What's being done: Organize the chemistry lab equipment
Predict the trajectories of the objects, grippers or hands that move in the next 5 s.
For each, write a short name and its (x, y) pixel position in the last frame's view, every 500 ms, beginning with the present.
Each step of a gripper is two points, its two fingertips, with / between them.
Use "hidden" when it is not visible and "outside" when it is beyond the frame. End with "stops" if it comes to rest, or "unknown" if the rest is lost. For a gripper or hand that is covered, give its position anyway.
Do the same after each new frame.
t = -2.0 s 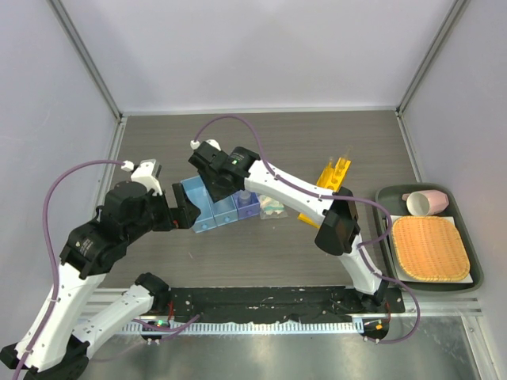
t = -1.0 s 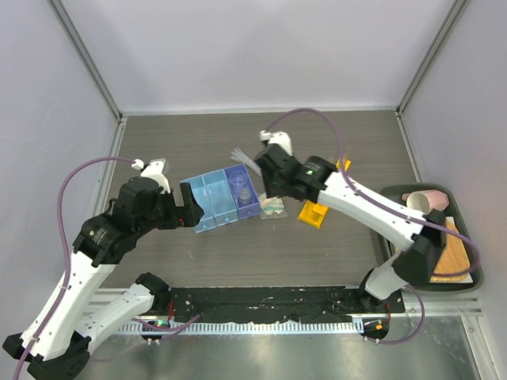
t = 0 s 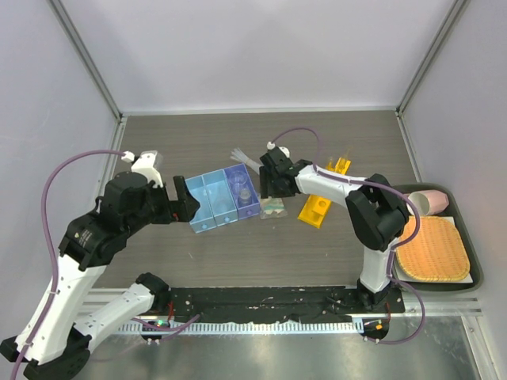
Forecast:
small clear bag of supplies: (273, 207) (273, 203) (273, 186) (252, 165) (228, 171) (221, 178) (220, 187) (221, 196) stops
robot's left gripper: (169, 204)/(199, 203) (168, 204)/(198, 204) (168, 206)/(198, 206) (172, 208)/(201, 208) (174, 208)/(202, 208) (177, 208)/(205, 209) stops
robot's right gripper: (265, 196)/(281, 195) (273, 198)/(277, 198) (283, 189)/(283, 189) (248, 154)/(248, 154) (224, 165)/(224, 165) (216, 177)/(216, 177) (217, 181)/(217, 181) (220, 191)/(220, 191) (219, 192)/(227, 187) (223, 172)/(233, 167) (263, 129)/(276, 128)

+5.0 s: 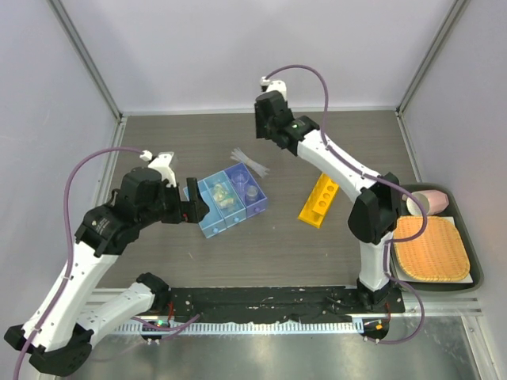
blue three-compartment organizer: (225, 201) (225, 201) (225, 201) (225, 201) (225, 201) (222, 203) (207, 213) stops
small clear bag of supplies: (224, 197) (224, 197) (224, 197) (224, 197) (224, 197) (220, 199) (204, 210) stops
bundle of clear plastic pipettes: (250, 162) (250, 162) (249, 163) (249, 164) (249, 165) (246, 164) hidden (246, 168) (246, 169) (250, 168) (259, 169)
robot's left gripper: (179, 207)/(208, 208) (186, 201)/(214, 201) (188, 200)/(216, 200) (189, 200)/(217, 201) (190, 200)/(217, 201) (190, 200)/(217, 201) (186, 202)/(213, 202) (185, 207)/(212, 207) (187, 206)/(214, 207) (187, 206)/(215, 207) (194, 206)/(221, 204)
robot's right gripper: (260, 129)/(274, 128) (260, 155)/(272, 152) (256, 163)/(268, 161) (256, 174)/(267, 171) (258, 177)/(258, 177) (249, 175)/(254, 173) (242, 193)/(253, 187) (245, 167)/(257, 162) (251, 173)/(263, 169) (255, 172)/(255, 172) (264, 175)/(264, 175)

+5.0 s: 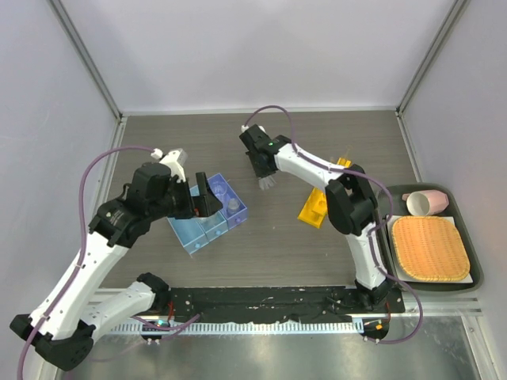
bundle of clear plastic pipettes: (260, 169) (254, 163) (243, 184) (229, 197) (221, 200) (208, 197) (192, 194) (184, 214) (182, 225) stops
robot's left gripper: (195, 206)/(221, 204) (218, 205)/(238, 195) (220, 195)/(234, 184) (223, 198)/(236, 188) (226, 193)/(230, 190) (225, 195)/(227, 193) (190, 185)/(194, 183) (178, 213)/(182, 211) (176, 221)/(180, 219) (176, 219)/(179, 216) (179, 223)/(182, 221)
robot's right gripper: (265, 175)/(265, 175) (259, 173)/(259, 173) (252, 204)/(252, 204) (242, 205)/(242, 205) (233, 208)/(233, 208) (226, 212)/(244, 201) (258, 210)/(278, 200) (263, 224)/(282, 214) (262, 232)/(279, 222) stops

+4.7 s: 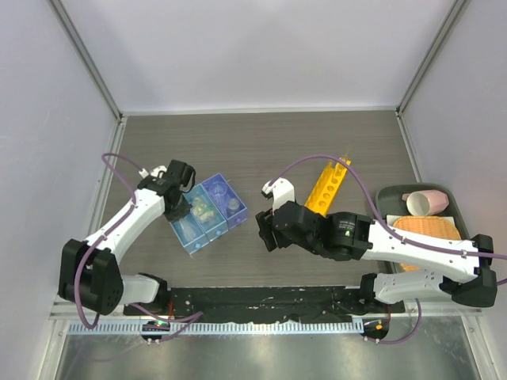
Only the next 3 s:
robot's left gripper: (177, 218)/(181, 216) (180, 226)/(184, 224) (181, 230)/(190, 224) (178, 225)/(193, 216) (181, 199)/(197, 187) (185, 198)/(209, 188) (183, 191)/(208, 188)
robot's right gripper: (261, 234)/(278, 222) (260, 234)/(277, 223) (260, 235)/(277, 224) (260, 237)/(277, 225) (260, 236)/(277, 225) (263, 212)/(292, 201) (288, 185)/(323, 183)

